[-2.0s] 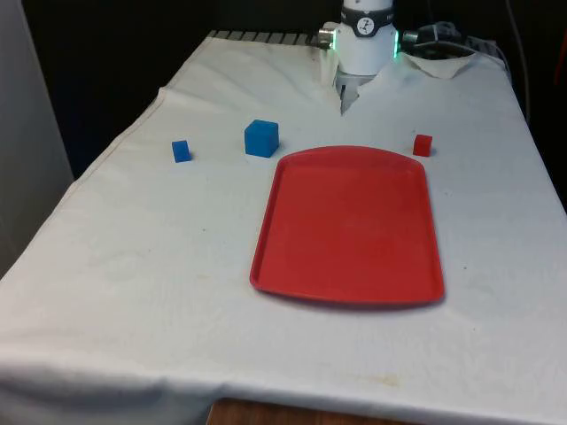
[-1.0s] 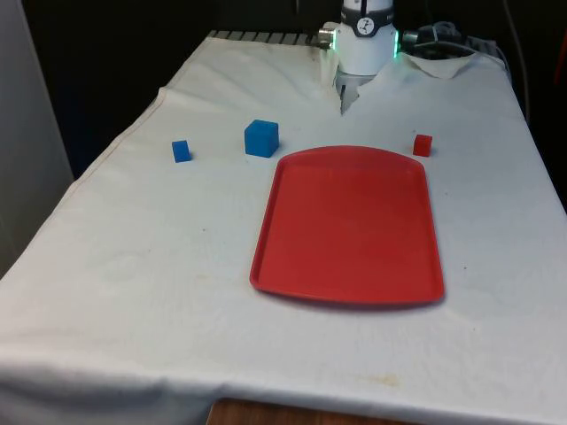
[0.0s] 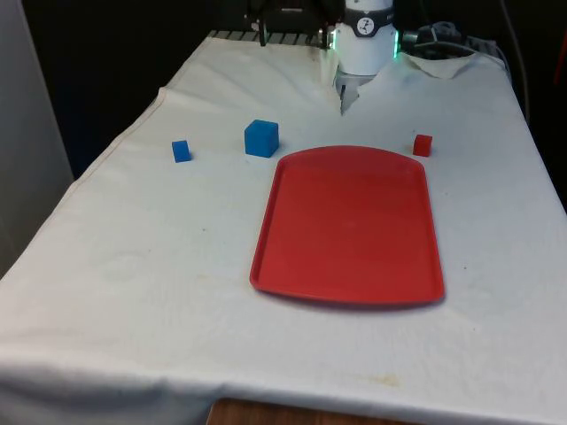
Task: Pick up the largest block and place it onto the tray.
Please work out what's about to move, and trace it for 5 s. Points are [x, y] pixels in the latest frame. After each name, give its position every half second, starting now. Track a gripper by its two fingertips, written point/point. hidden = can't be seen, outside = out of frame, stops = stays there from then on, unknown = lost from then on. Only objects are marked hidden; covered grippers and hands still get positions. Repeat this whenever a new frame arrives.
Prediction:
black two-finger gripper: [263, 45]/[324, 48] [250, 61]/[307, 64] [239, 77]/[293, 82] [234, 91]/[286, 98] [234, 104]/[284, 111] [238, 115]/[285, 121] [239, 122]/[285, 128] [237, 127]/[282, 134] [238, 133]/[282, 140] [243, 133]/[276, 141] [245, 133]/[275, 141]

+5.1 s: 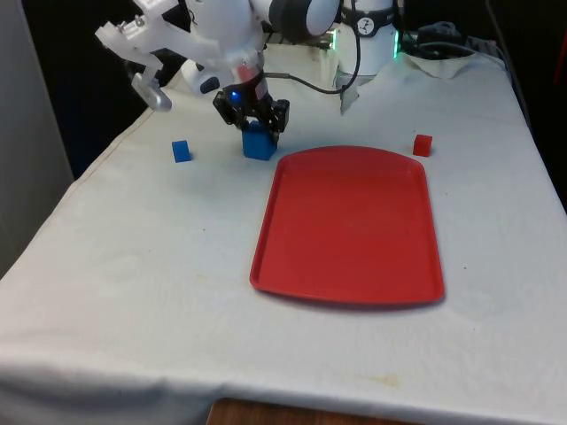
large blue cube: [260, 141] [259, 137] [260, 135] [270, 140] [281, 141] [295, 142] [319, 153] [334, 172] [341, 196] [347, 212] [352, 223]
black two-finger gripper: [245, 133]/[275, 142] [243, 128]/[275, 139] [245, 127]/[278, 138] [253, 128]/[288, 144] [264, 129]/[299, 146] [279, 129]/[315, 149] [303, 141]/[340, 161] [317, 161]/[354, 181] [324, 186]/[360, 205] [325, 197]/[369, 216] [321, 200]/[381, 218]

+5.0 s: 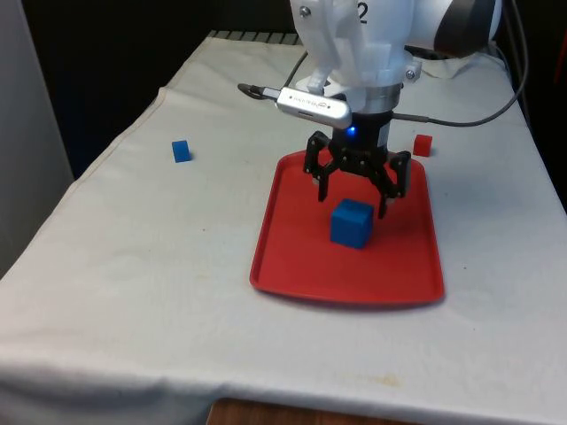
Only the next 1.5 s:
black two-finger gripper: [321, 200]/[381, 218] [323, 181]/[386, 196] [326, 162]/[392, 174] [328, 146]/[396, 157]

